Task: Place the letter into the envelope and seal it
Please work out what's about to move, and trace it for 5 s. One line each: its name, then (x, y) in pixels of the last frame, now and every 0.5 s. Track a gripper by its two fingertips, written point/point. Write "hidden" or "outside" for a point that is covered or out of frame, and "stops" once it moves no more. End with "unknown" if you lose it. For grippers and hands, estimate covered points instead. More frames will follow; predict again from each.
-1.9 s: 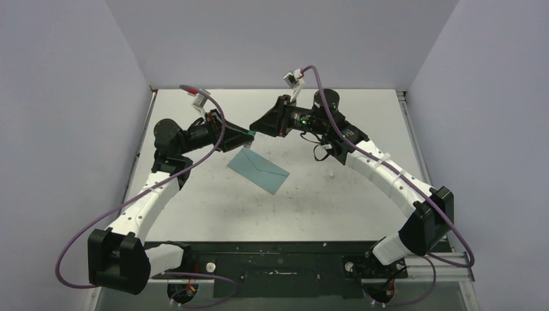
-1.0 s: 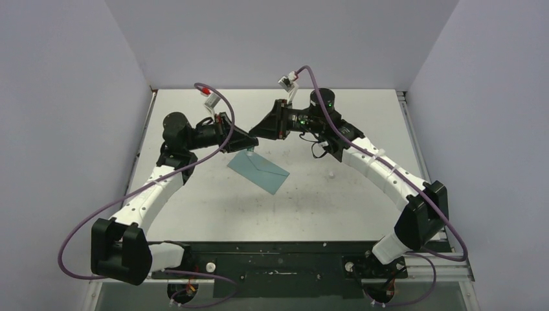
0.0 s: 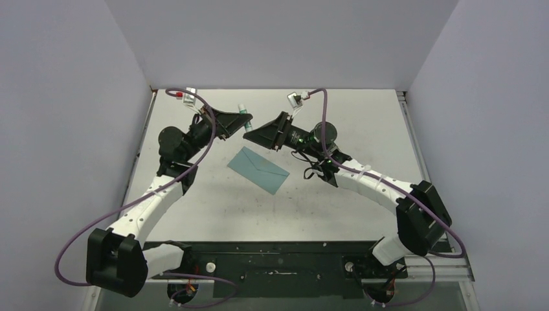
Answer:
robot's left gripper: (250, 114)/(251, 114) (249, 113)/(249, 113) (244, 110)/(245, 108) (240, 118)/(242, 115) (247, 115)/(248, 112) (248, 114)/(249, 112) (248, 114)/(249, 111) (247, 114)/(248, 111) (240, 116)/(241, 112) (244, 119)/(245, 116) (247, 123)/(249, 123)
robot's right gripper: (245, 134)/(246, 134) (243, 129)/(243, 129) (243, 124)/(246, 121) (242, 128)/(247, 123) (265, 117)/(273, 118) (258, 119)/(258, 122) (254, 122)/(254, 123) (251, 122)/(252, 122) (242, 125)/(246, 122) (245, 130)/(250, 127) (244, 139)/(249, 137)

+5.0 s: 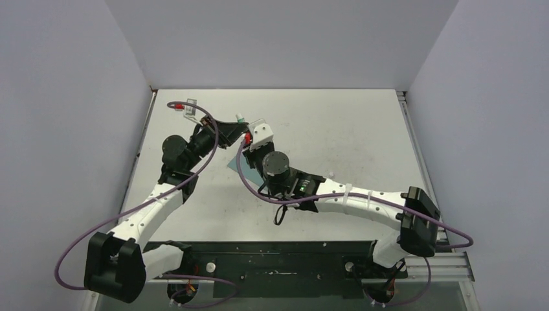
green and white glue stick: (242, 125) (240, 128) (241, 136) (242, 143) (242, 145) (246, 148) (250, 152) (255, 156) stops
small white cap: (331, 174) (331, 174) (331, 174) (331, 174) (331, 174) (320, 167) (301, 155) (281, 142) (267, 146) (265, 150) (266, 151)
robot's left gripper: (247, 123)/(249, 123) (242, 123)/(246, 125) (243, 131)/(246, 135) (245, 140)/(248, 143) (246, 141)/(249, 144) (246, 142)/(249, 146) (249, 147)/(252, 150) (261, 152)/(264, 156) stops
robot's right gripper: (244, 139)/(249, 137) (248, 156)/(272, 141) (314, 146)/(339, 149) (325, 164)/(344, 166) (328, 170)/(340, 170) (329, 175)/(337, 175) (324, 171)/(329, 171) (280, 136)/(283, 136) (263, 141)/(265, 142) stops

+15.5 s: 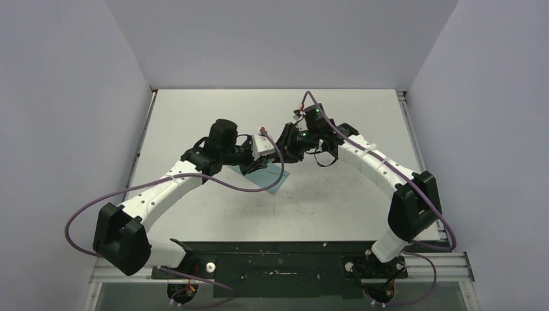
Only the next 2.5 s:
green and white glue stick: (270, 160) (269, 159) (269, 159) (248, 168) (238, 192) (243, 190)
small white cap: hidden hidden (274, 154) (253, 160) hidden hidden
robot's left gripper: (268, 159)/(269, 165) (269, 159)/(270, 164) (271, 157)/(273, 162) (246, 176)/(251, 175) (235, 192)/(239, 188) (240, 190)/(246, 185)
robot's right gripper: (266, 159)/(270, 162) (267, 158)/(272, 161) (264, 133)/(280, 146) (297, 137)/(317, 149) (303, 152)/(325, 163) (305, 151)/(327, 162)

